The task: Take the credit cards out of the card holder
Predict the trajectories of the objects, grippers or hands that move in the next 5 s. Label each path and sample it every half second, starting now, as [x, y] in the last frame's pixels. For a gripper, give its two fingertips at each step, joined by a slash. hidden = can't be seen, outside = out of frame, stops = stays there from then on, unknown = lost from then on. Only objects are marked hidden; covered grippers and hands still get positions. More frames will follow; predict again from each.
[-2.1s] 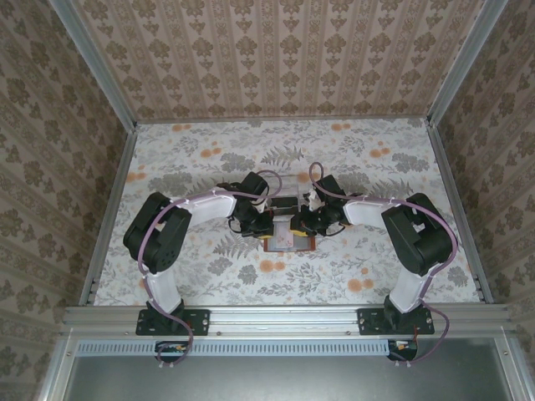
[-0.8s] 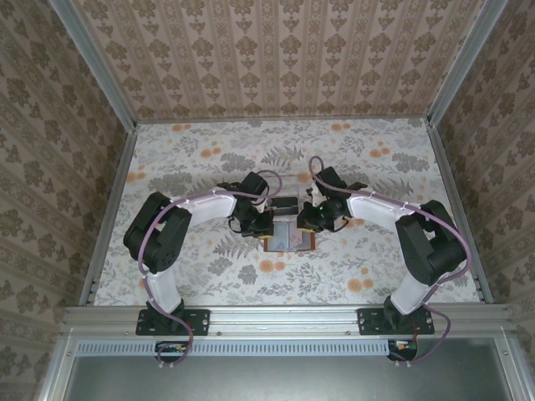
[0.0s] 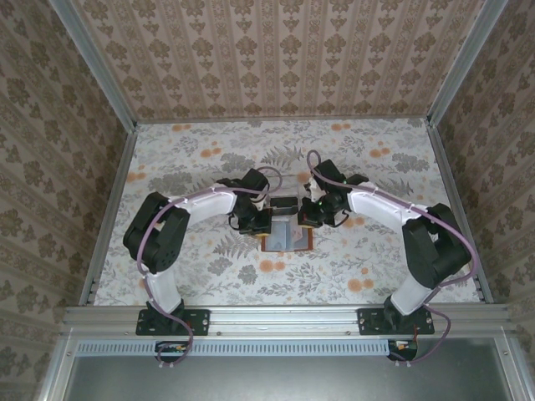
pink patterned card: [293, 229] [299, 208] [297, 196] [285, 186] [285, 190] stops
robot's left gripper: [267, 234]/[268, 234] [257, 223]/[260, 223] [242, 224]/[246, 222] [234, 225]/[238, 224] [229, 229]/[233, 227] stops
robot's right gripper: [299, 224]/[300, 224] [301, 206]/[302, 206] [299, 193]/[299, 193] [286, 183]/[286, 183] [285, 190]/[285, 190] [282, 189]/[282, 189] [281, 188]/[281, 187] [281, 186]/[281, 186] [284, 190]/[284, 189] [283, 196]/[283, 194] [281, 188]/[281, 184]

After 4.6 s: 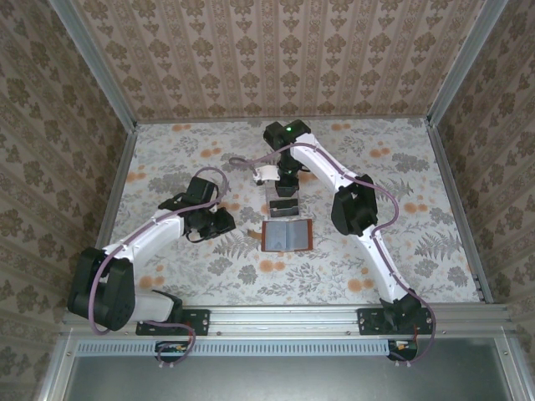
robot's left gripper: [228, 229]/[232, 227] [229, 227]/[234, 225] [246, 224]/[250, 223] [262, 232]/[264, 232] [268, 233]/[269, 233] [270, 236]/[271, 236] [265, 241]/[265, 241] [264, 243]/[264, 243] stops
robot's right gripper: [283, 197]/[283, 193] [281, 185]/[280, 180] [286, 187]/[288, 183] [292, 199]/[295, 197] [290, 212]/[292, 212] [283, 217]/[284, 217] [289, 220]/[291, 220] [283, 239]/[289, 239] [274, 244]/[276, 244] [274, 246]/[282, 246] [285, 242]/[298, 238]

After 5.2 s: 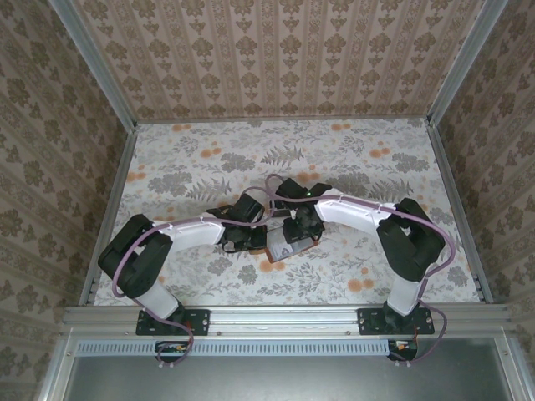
robot's right gripper: [292, 238]/[306, 234] [302, 234]/[315, 231] [307, 246]/[313, 246] [301, 234]/[309, 233] [281, 233]/[285, 234] [279, 238]/[284, 239] [281, 239]/[285, 240] [284, 240]/[288, 240] [287, 240]/[293, 240] [286, 243]/[291, 243] [285, 242]/[288, 242]

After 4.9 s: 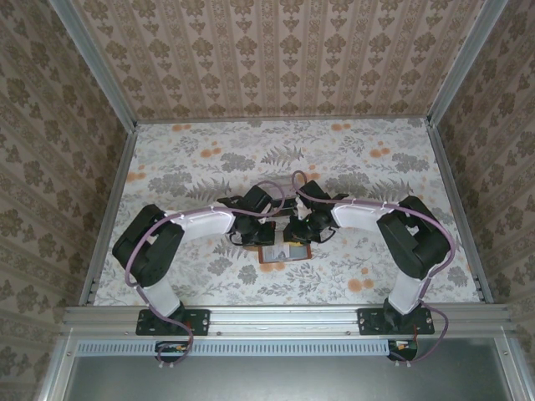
light grey card: [280, 245] [287, 244] [295, 242] [296, 223] [294, 203] [290, 190] [285, 186] [282, 184] stops
robot's left gripper: [271, 244]/[271, 244] [271, 244]/[271, 244] [270, 244]/[271, 244] [265, 237]/[268, 237] [247, 241]/[249, 240] [242, 244]/[244, 243] [239, 245]/[241, 244] stops
robot's right gripper: [284, 242]/[288, 243] [293, 240]/[295, 240] [300, 237]/[301, 238] [299, 219]/[299, 218] [296, 201]/[296, 200] [291, 190]/[291, 189] [284, 186]/[284, 185] [282, 178]/[282, 177] [279, 181]/[279, 181] [278, 178]/[277, 171] [276, 173]/[275, 166]

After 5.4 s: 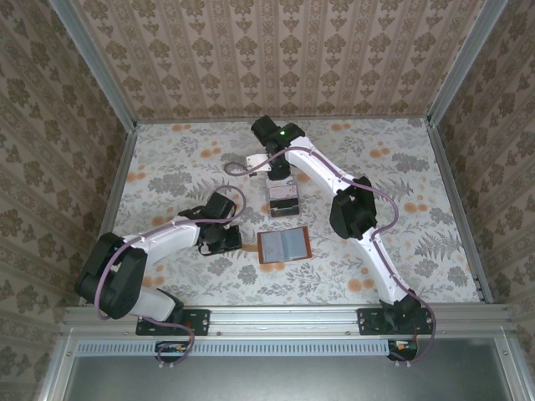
robot's left gripper: [235, 246]/[238, 246] [236, 245]/[239, 244] [248, 241]/[250, 241] [258, 237]/[260, 237] [258, 239]/[260, 239] [260, 246]/[261, 246] [262, 248]/[263, 248] stops
robot's right gripper: [276, 175]/[275, 168] [277, 169]/[277, 161] [285, 184]/[290, 177] [285, 214]/[289, 212] [282, 228]/[287, 228] [278, 236]/[283, 237] [273, 245]/[276, 246] [272, 248]/[277, 248] [279, 244]/[292, 243] [291, 243]/[305, 240] [300, 242]/[302, 241]

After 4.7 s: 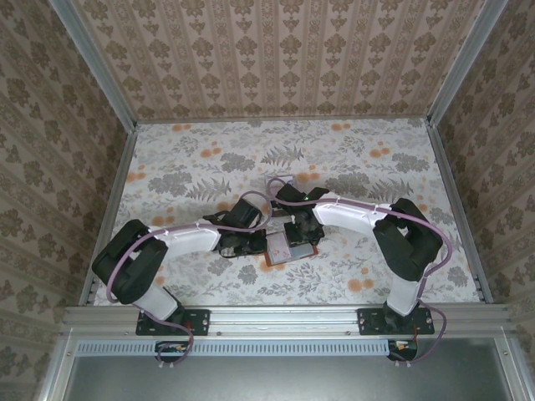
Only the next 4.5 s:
robot's right gripper: [295, 243]/[305, 241] [302, 243]/[303, 243] [310, 245]/[318, 243] [310, 242]/[317, 241] [285, 243]/[289, 243] stops

